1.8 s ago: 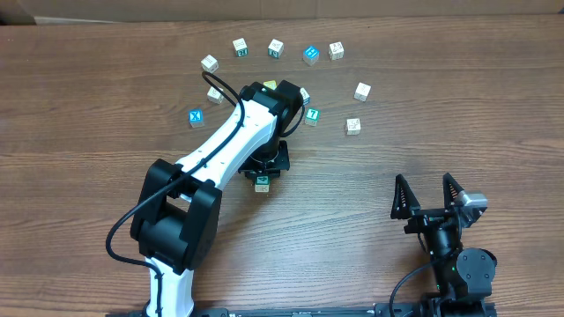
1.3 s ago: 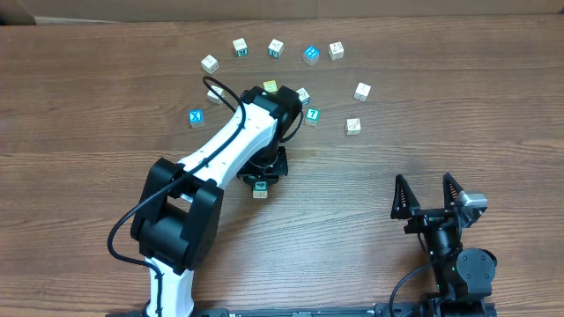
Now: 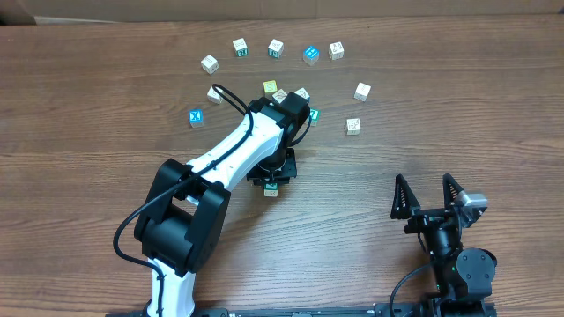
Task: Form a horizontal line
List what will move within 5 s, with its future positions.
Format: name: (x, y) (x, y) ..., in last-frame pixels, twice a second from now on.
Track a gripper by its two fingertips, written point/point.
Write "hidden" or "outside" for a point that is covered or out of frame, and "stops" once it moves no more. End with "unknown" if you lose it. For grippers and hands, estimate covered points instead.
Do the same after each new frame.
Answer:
green number 4 block: (271, 188) (274, 189) (278, 191) (279, 188) stops
robot's left gripper: (265, 184)/(276, 183) (269, 185)/(280, 184) (272, 188)/(284, 187) (273, 186)/(286, 184) (272, 186)/(286, 184) (272, 186)/(287, 184) (273, 187)/(288, 185) (276, 189)/(291, 188) (273, 191)/(290, 190) (271, 191)/(293, 190) (266, 191)/(299, 188)

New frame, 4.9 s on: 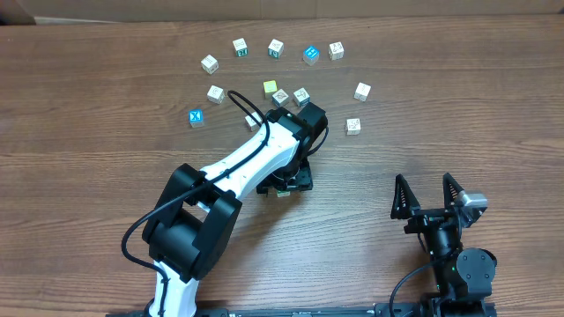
robot's left gripper: (268, 191)/(297, 189) (263, 191)/(303, 187) (263, 191)/(303, 187) (262, 191)/(303, 188) (263, 191)/(303, 187) (256, 153)/(298, 146) (270, 144)/(271, 144) (268, 142)/(268, 142) (265, 138)/(265, 138) stops

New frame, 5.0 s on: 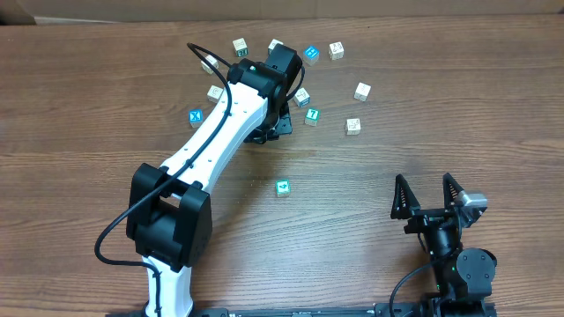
robot's left gripper: (265, 135)/(267, 135) (267, 130)/(269, 130) (250, 127)/(276, 123) (245, 122)/(286, 116) (245, 119)/(286, 117) (246, 116)/(288, 115) (270, 106)/(276, 106) (279, 97)/(293, 96) (268, 85)/(289, 83) stops

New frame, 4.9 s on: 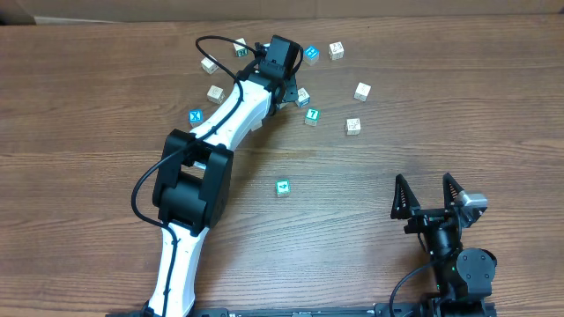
white picture block: (280, 99) (280, 99) (280, 99) hidden hidden hidden hidden (240, 136) (234, 153) (235, 166) (236, 180)
robot's left gripper: (270, 90)/(286, 87) (265, 90)/(288, 84) (268, 100)/(286, 94) (268, 102)/(284, 97) (270, 99)/(282, 95) (267, 102)/(277, 100) (248, 104)/(258, 102) (234, 133)/(245, 133) (232, 148)/(243, 149) (238, 152)/(249, 153) (230, 176)/(240, 176)

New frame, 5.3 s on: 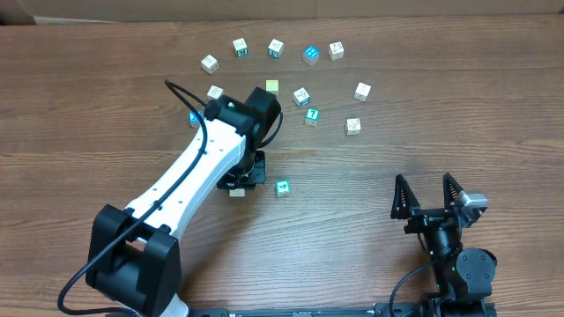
white picture block: (237, 188) (240, 192) (247, 193) (253, 193) (256, 195) stops
robot's left gripper: (232, 186)/(241, 186) (235, 190)/(243, 190) (237, 192)/(245, 191) (247, 192)/(255, 191) (251, 195)/(259, 194) (249, 196)/(258, 195) (247, 196)/(260, 195) (243, 197)/(265, 194) stops

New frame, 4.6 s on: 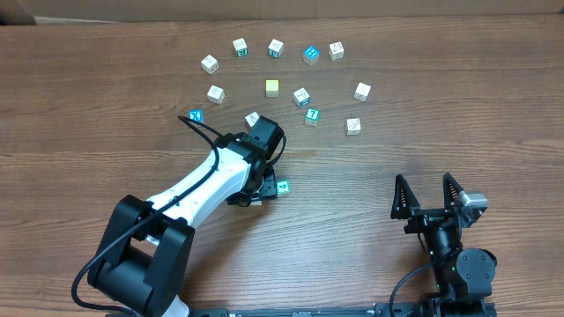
robot's left gripper: (242, 197)/(266, 193) (243, 197)/(266, 193) (245, 197)/(262, 194) (246, 199)/(260, 197) (249, 197)/(258, 195) (250, 196)/(259, 194) (250, 196)/(259, 194) (252, 194)/(261, 193) stops

